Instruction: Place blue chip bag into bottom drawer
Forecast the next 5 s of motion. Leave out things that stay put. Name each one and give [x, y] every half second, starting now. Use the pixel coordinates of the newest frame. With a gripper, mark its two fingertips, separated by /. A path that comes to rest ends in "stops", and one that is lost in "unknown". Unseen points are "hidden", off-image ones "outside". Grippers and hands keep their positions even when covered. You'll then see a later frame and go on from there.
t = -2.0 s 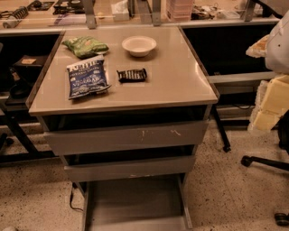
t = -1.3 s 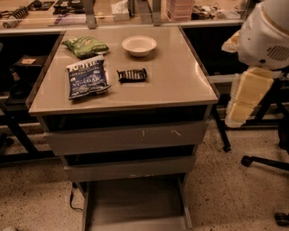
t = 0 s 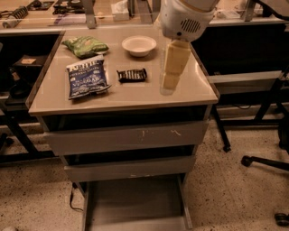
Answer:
robot gripper: [166, 93]/[154, 26] [150, 82]/[138, 18] [140, 78]/[127, 17] [131, 77]/[119, 19] [123, 75]/[112, 21] [118, 76]/[106, 23] [112, 76]/[101, 26] [97, 82]/[87, 36] [90, 88]/[80, 44] [84, 95]/[76, 54] [83, 99]/[77, 60]

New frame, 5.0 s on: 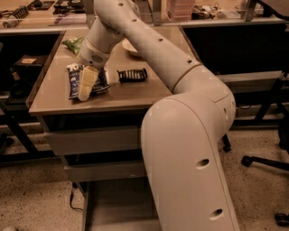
blue chip bag: [88, 78] [87, 78] [87, 78] [86, 77] [86, 77] [85, 74] [85, 72] [85, 74] [84, 76] [84, 97] [82, 112]
robot gripper: [83, 99]/[77, 60] [80, 97]/[74, 69] [77, 92]/[73, 76] [77, 88]/[73, 78] [76, 87]/[74, 79] [75, 80]/[73, 73] [73, 75]/[71, 68] [72, 78]/[71, 70] [71, 79]/[70, 72] [64, 99]/[64, 92] [60, 114]/[60, 106]

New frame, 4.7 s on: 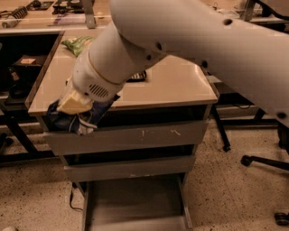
blue chip bag: [81, 108] [83, 114] [81, 137] [79, 165] [82, 186] [90, 205] [98, 216] [102, 218] [106, 217] [113, 217] [119, 216]
robot gripper: [59, 110]/[60, 102] [60, 116]/[61, 108] [61, 138]/[62, 131] [64, 165]/[65, 159] [69, 188]/[70, 180] [78, 206]/[80, 198] [87, 217]/[89, 211] [91, 219]/[93, 212] [96, 218]/[98, 212] [103, 216]/[106, 210] [111, 214]/[113, 209]

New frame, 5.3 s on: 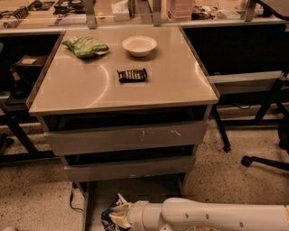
robot gripper: [110, 215]/[112, 210] [112, 215]/[114, 210] [115, 211]/[118, 207] [115, 211]/[118, 207] [115, 212]/[118, 208] [116, 213]/[119, 209] [116, 214]/[119, 210] [115, 212]/[119, 208] [115, 212]/[119, 208] [114, 213]/[120, 207] [109, 216]/[126, 203]

